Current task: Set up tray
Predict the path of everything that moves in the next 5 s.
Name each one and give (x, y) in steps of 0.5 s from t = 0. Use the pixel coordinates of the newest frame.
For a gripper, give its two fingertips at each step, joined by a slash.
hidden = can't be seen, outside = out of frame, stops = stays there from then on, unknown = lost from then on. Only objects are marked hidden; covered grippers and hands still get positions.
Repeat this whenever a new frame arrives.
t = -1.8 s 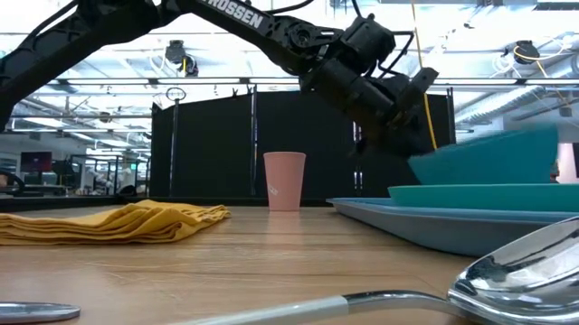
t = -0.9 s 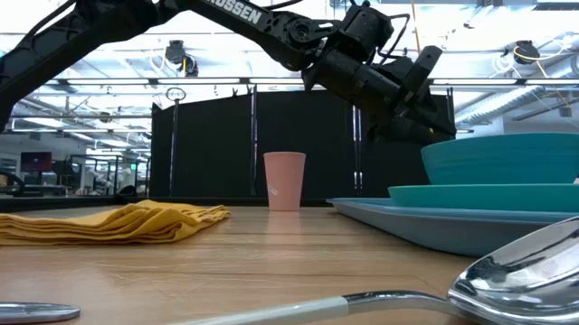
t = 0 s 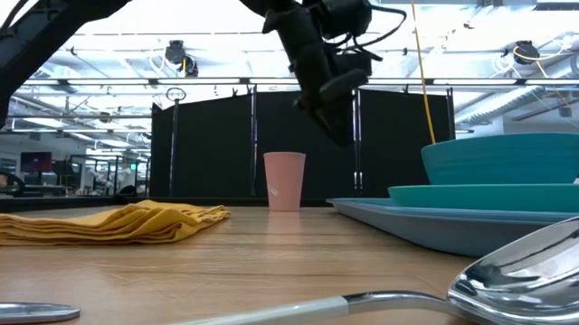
robot's left gripper: (338, 144)/(344, 145) (311, 123)/(316, 119) (241, 96)/(239, 85) (204, 79)/(199, 67) (199, 95)/(194, 83) (196, 104)/(191, 92) stops
robot's right gripper: outside outside outside (372, 40)/(377, 40) (447, 93)/(443, 95) (487, 124)/(481, 125) (504, 141)/(498, 143) (511, 152)/(506, 154) (513, 158)/(512, 158) (519, 160)/(519, 160) (526, 161)/(525, 161)

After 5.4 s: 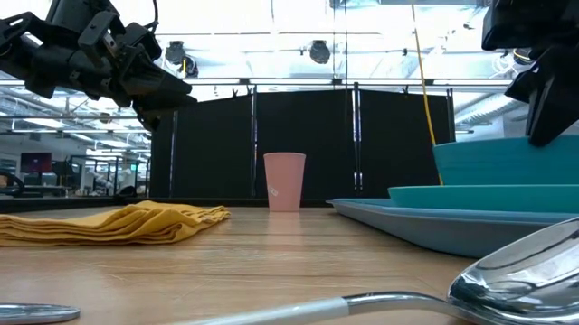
pink cup: (284, 181) (284, 181) (284, 181) (284, 181) (284, 181) (284, 181) (284, 181) (284, 181) (286, 176) (290, 165) (317, 108)
robot's left gripper: (197, 103)/(192, 91) (197, 103)/(192, 91) (197, 104)/(193, 92) (198, 103)/(193, 92) (199, 103)/(194, 92) (200, 101)/(196, 91) (206, 95)/(203, 86) (207, 98)/(205, 90) stops
robot's right gripper: (531, 159)/(529, 160) (492, 122)/(488, 126) (380, 87)/(378, 89) (333, 118)/(333, 117) (287, 115)/(291, 112) (276, 136)/(281, 134) (284, 144)/(287, 143) (283, 162)/(286, 160) (280, 163)/(282, 161) (282, 152)/(282, 152) (311, 82)/(311, 82)

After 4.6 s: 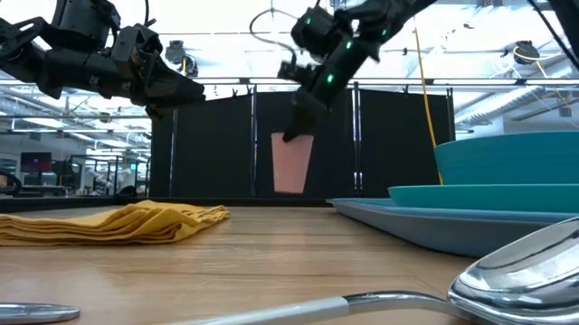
pink cup: (291, 162) (324, 95) (386, 74) (448, 53) hidden hidden hidden hidden hidden hidden hidden
robot's right gripper: (285, 141)/(285, 141) (320, 65)/(320, 65) (375, 38)/(375, 38) outside (539, 2)/(539, 2) outside outside outside outside outside outside

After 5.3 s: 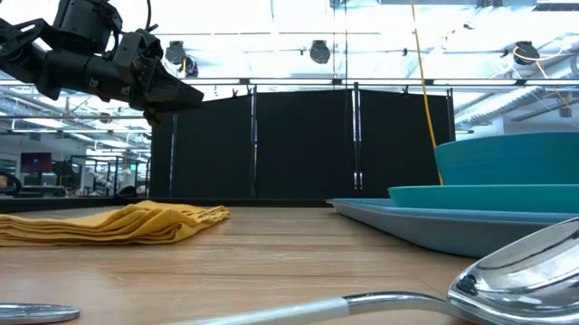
robot's left gripper: (205, 105)/(204, 97) (205, 105)/(204, 97) (205, 105)/(204, 97) (205, 107)/(205, 98) (193, 125)/(191, 113) (178, 113)/(174, 102) (125, 75)/(124, 74) (119, 128)/(118, 127) (129, 135)/(125, 127) (120, 150)/(114, 137) (107, 151)/(101, 138)
robot's right gripper: outside outside outside (540, 16)/(540, 23) outside (347, 9)/(351, 10) (322, 6)/(325, 8) (301, 13)/(302, 18) (285, 121)/(283, 119) (201, 180)/(193, 159) (211, 224)/(195, 190)

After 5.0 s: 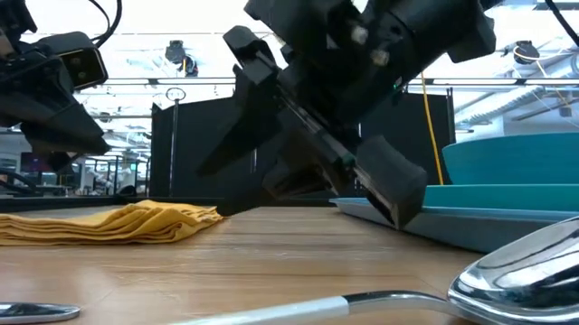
folded yellow napkin: (110, 225) (110, 225) (110, 225) (110, 225) (110, 225) (110, 224) (109, 222) (109, 221) (108, 211) (107, 199) (107, 186)
robot's left gripper: (107, 151)/(101, 138) (109, 151)/(103, 137) (108, 152)/(102, 139) (94, 157)/(88, 142) (94, 159)/(87, 145) (95, 159)/(89, 145) (95, 158)/(89, 145) (96, 158)/(89, 144) (93, 158)/(85, 144) (67, 151)/(46, 141) (31, 146)/outside
robot's right gripper: (211, 224)/(195, 190) (198, 213)/(183, 180) (180, 246)/(166, 210) (166, 260)/(150, 225) (168, 267)/(152, 229) (168, 265)/(153, 230) (154, 257)/(146, 227) (143, 256)/(141, 249) (134, 223)/(134, 223) (129, 160)/(129, 160) (126, 153)/(126, 153)

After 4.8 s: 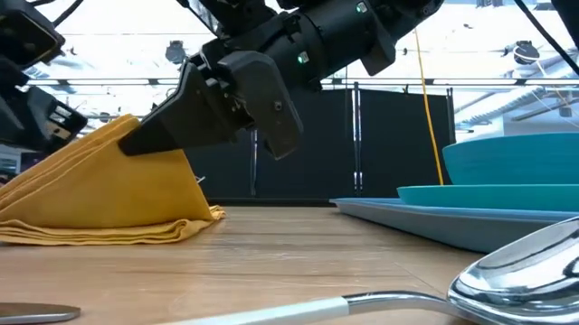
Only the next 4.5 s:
folded yellow napkin: (107, 192) (107, 178) (108, 163) (110, 161) (114, 163) (115, 162) (127, 163) (123, 160) (118, 158) (102, 180)
robot's left gripper: (43, 147)/(16, 137) (39, 156)/(11, 151) (34, 183)/(6, 181) (64, 192)/(38, 190) (69, 158)/(10, 155) (86, 178)/(38, 188) (114, 161)/(79, 176) (97, 175)/(84, 180) (92, 178)/(87, 179) (81, 182)/(80, 183)
robot's right gripper: (126, 160)/(126, 160) (120, 126)/(120, 126) (128, 103)/(128, 103) (130, 106)/(130, 106) (134, 110)/(134, 110) (134, 106)/(134, 106) (132, 107)/(132, 107) (129, 104)/(130, 104) (124, 107)/(126, 107) (123, 81)/(127, 83)

